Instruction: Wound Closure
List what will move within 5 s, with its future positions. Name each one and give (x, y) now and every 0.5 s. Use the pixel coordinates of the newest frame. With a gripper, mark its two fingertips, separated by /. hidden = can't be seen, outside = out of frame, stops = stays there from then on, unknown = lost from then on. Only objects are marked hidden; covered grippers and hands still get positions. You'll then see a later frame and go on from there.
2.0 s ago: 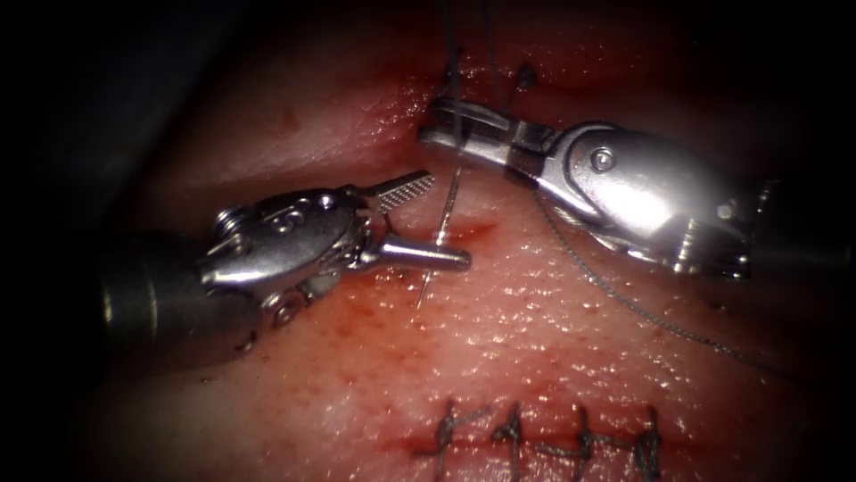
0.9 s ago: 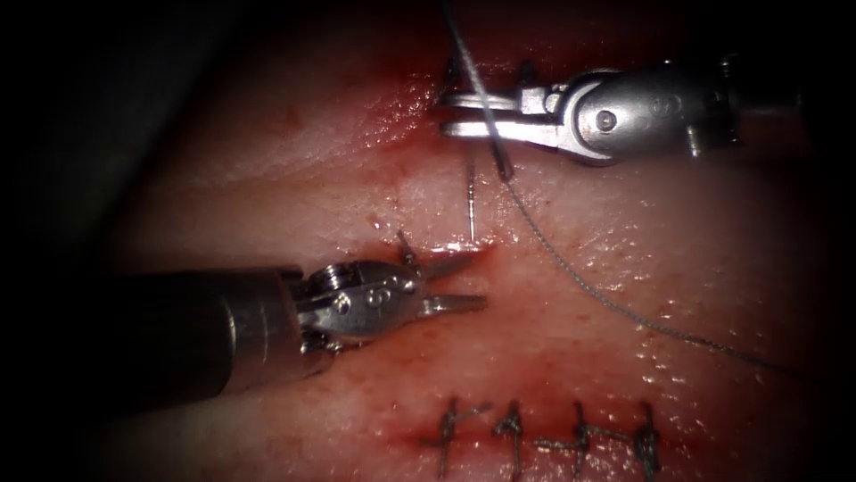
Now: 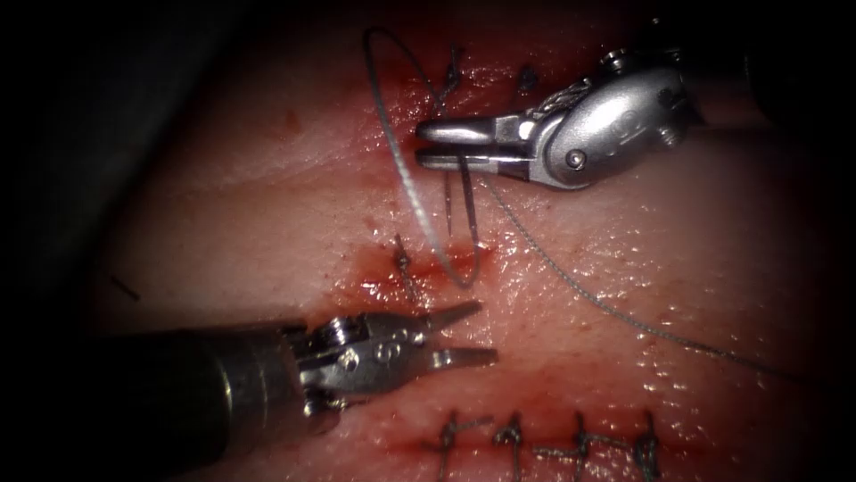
curved suture needle: (452, 195) (451, 198) (451, 232) (461, 260) (468, 264) (468, 265) (459, 229) (428, 186) (419, 181) (447, 232) (452, 215)
dark suture thread: (473, 212) (473, 221) (461, 261) (468, 274) (484, 265) (484, 266) (498, 240) (479, 218) (479, 218) (474, 245) (497, 234)
left gripper: (480, 305)/(496, 356) (480, 307)/(498, 357) (465, 297)/(483, 351) (460, 289)/(479, 344) (460, 289)/(479, 344) (465, 292)/(484, 345) (471, 311)/(486, 361) (467, 317)/(479, 364) (464, 317)/(476, 366) (458, 318)/(472, 368) (454, 320)/(468, 369)
right gripper: (416, 130)/(416, 157) (415, 134)/(415, 159) (409, 175)/(411, 198) (420, 206)/(420, 229) (429, 214)/(429, 238) (429, 218)/(429, 244) (423, 189)/(424, 216) (384, 149)/(384, 175) (370, 137)/(370, 159) (410, 181)/(408, 206) (421, 166)/(417, 191)

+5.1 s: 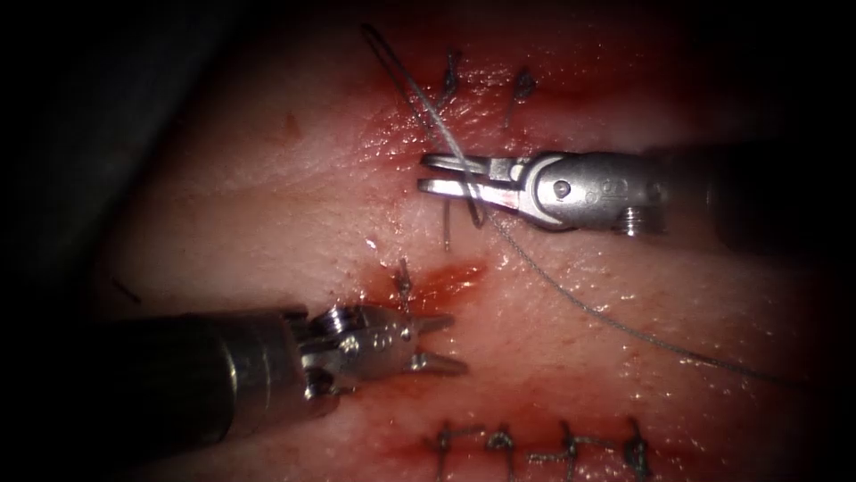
curved suture needle: (452, 208) (426, 191) (420, 180) (423, 186) (432, 220) (445, 265) (448, 269) (449, 249) (452, 242) (447, 236) (461, 261)
dark suture thread: (503, 229) (490, 222) (486, 214) (484, 215) (479, 217) (476, 216) (480, 213) (490, 203) (495, 201) (495, 198) (481, 178)
left gripper: (453, 320)/(467, 370) (452, 321)/(466, 370) (454, 321)/(468, 370) (455, 322)/(469, 370) (452, 323)/(465, 371) (446, 324)/(459, 372) (440, 318)/(449, 366) (450, 297)/(453, 339) (475, 270)/(479, 312) (484, 261)/(488, 278) (502, 295)/(507, 316)
right gripper: (421, 159)/(417, 185) (391, 149)/(388, 171) (383, 138)/(379, 160) (384, 143)/(380, 162) (394, 175)/(389, 193) (410, 219)/(406, 237) (428, 218)/(430, 267) (465, 135)/(468, 189) (477, 129)/(480, 179) (477, 139)/(480, 189) (498, 159)/(500, 190)

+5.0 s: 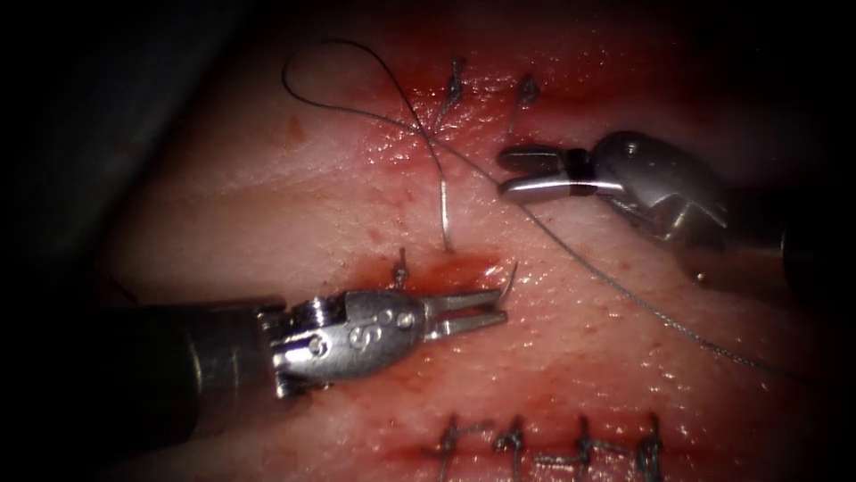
curved suture needle: (461, 261) (476, 267) (486, 258) (484, 206) (496, 225) (499, 226) (501, 234) (499, 228) (486, 226) (476, 252) (462, 251)
dark suture thread: (481, 178) (493, 197) (504, 214) (511, 219) (508, 218) (508, 218) (510, 218) (511, 217) (511, 216) (513, 218) (513, 222)
left gripper: (502, 295)/(507, 316) (516, 309)/(520, 334) (527, 304)/(530, 333) (527, 248)/(529, 276) (534, 272)/(536, 295) (538, 274)/(539, 297) (539, 283)/(541, 307) (508, 266)/(514, 334) (455, 261)/(461, 334) (443, 266)/(443, 278) (437, 262)/(435, 272)
right gripper: (498, 159)/(500, 190) (519, 142)/(514, 188) (539, 135)/(530, 191) (545, 163)/(552, 208) (519, 174)/(534, 197) (491, 178)/(503, 201) (473, 196)/(477, 213) (459, 191)/(460, 202) (446, 171)/(450, 184) (436, 181)/(440, 201) (427, 175)/(431, 198)

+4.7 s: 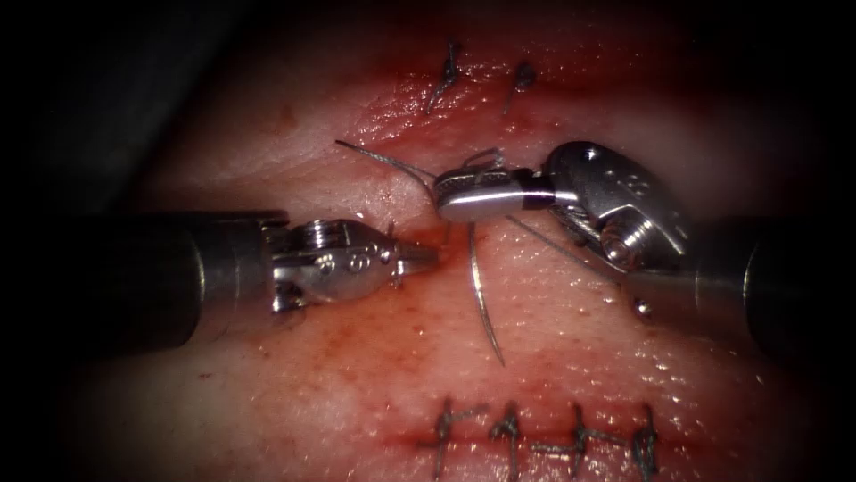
curved suture needle: (475, 260) (453, 245) (461, 208) (467, 178) (473, 191) (467, 181) (456, 189) (456, 216) (455, 247) (450, 241) (445, 236)
dark suture thread: (515, 220) (512, 224) (520, 219) (492, 189) (495, 189) (490, 189) (484, 190) (484, 199) (481, 206) (476, 200) (471, 194)
left gripper: (439, 250)/(439, 262) (436, 269)/(432, 278) (442, 271)/(431, 292) (439, 272)/(427, 295) (441, 270)/(429, 293) (444, 273)/(429, 295) (441, 273)/(427, 297) (439, 271)/(424, 297) (441, 271)/(428, 298) (454, 294)/(449, 314) (467, 317)/(469, 331)
right gripper: (435, 186)/(439, 208) (423, 167)/(425, 191) (437, 136)/(435, 160) (452, 112)/(448, 138) (463, 129)/(459, 155) (456, 118)/(451, 143) (444, 125)/(439, 150) (441, 158)/(437, 181) (439, 195)/(435, 219) (433, 186)/(430, 211) (427, 177)/(425, 202)

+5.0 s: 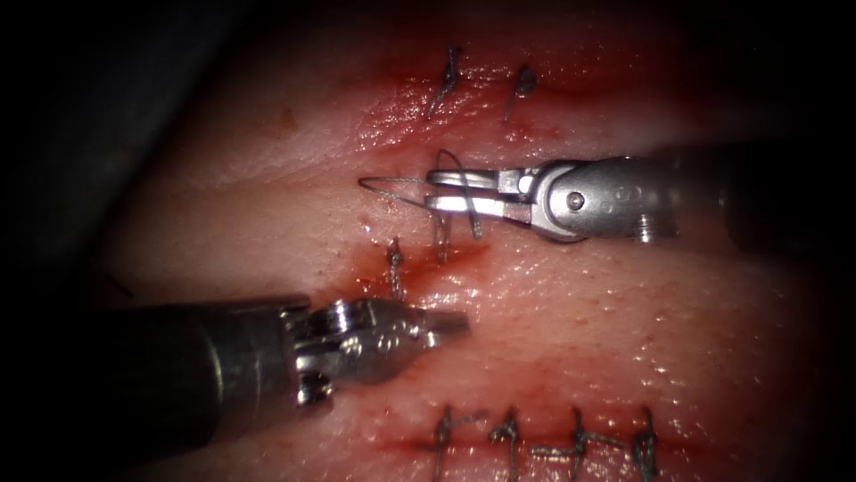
curved suture needle: (445, 236) (449, 234) (452, 225) (441, 237) (441, 233) (440, 236) (439, 237) (441, 244) (445, 257) (452, 281) (451, 248)
dark suture thread: (471, 194) (472, 195) (471, 191) (464, 195) (457, 191) (453, 191) (452, 191) (452, 192) (452, 198) (452, 212) (455, 178)
left gripper: (467, 317)/(469, 331) (469, 340)/(472, 353) (463, 341)/(465, 356) (464, 340)/(467, 355) (460, 343)/(463, 356) (458, 345)/(461, 358) (455, 346)/(458, 360) (453, 348)/(456, 362) (450, 353)/(452, 366) (444, 357)/(445, 372) (447, 344)/(449, 361)
right gripper: (427, 177)/(425, 202) (429, 175)/(428, 202) (425, 161)/(424, 187) (412, 181)/(413, 206) (404, 169)/(405, 194) (395, 172)/(400, 196) (391, 174)/(395, 196) (393, 185)/(397, 204) (401, 212)/(406, 230) (415, 250)/(419, 265) (463, 213)/(487, 253)

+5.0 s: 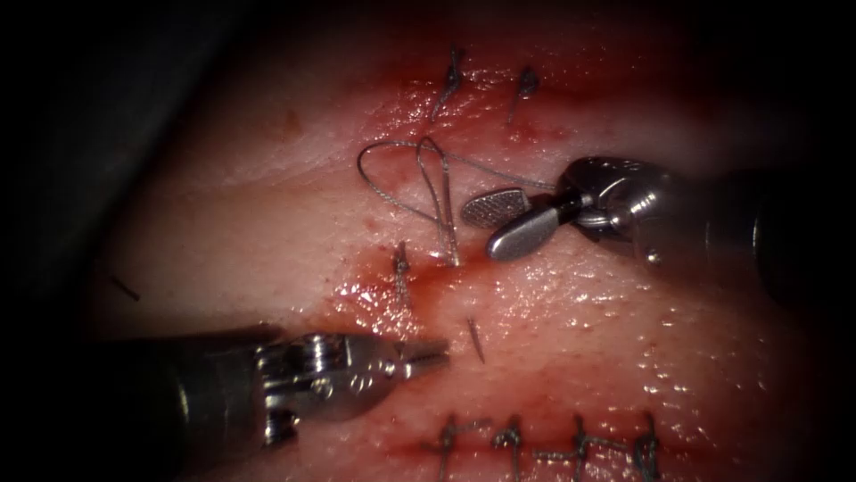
curved suture needle: (451, 248) (444, 233) (435, 222) (442, 259) (477, 323) (501, 397) (422, 419) (328, 376) (223, 306) (136, 252) (126, 220)
dark suture thread: (455, 178) (452, 163) (452, 161) (461, 171) (469, 171) (473, 168) (484, 170) (468, 180) (440, 184) (422, 183) (426, 196)
left gripper: (447, 344)/(449, 361) (480, 304)/(484, 333) (494, 285)/(498, 308) (508, 318)/(516, 340) (525, 374)/(529, 399) (547, 420)/(548, 446) outside (269, 418)/(274, 458) (198, 387)/(203, 425) (103, 337)/(107, 371) (102, 292)/(107, 323)
right gripper: (463, 213)/(487, 253) (539, 139)/(568, 174) (524, 167)/(554, 202) (514, 210)/(549, 277) (518, 223)/(550, 298) (498, 237)/(528, 313) (452, 253)/(473, 332) (441, 299)/(448, 340) (431, 305)/(432, 353) (413, 285)/(417, 367) (434, 315)/(435, 349)

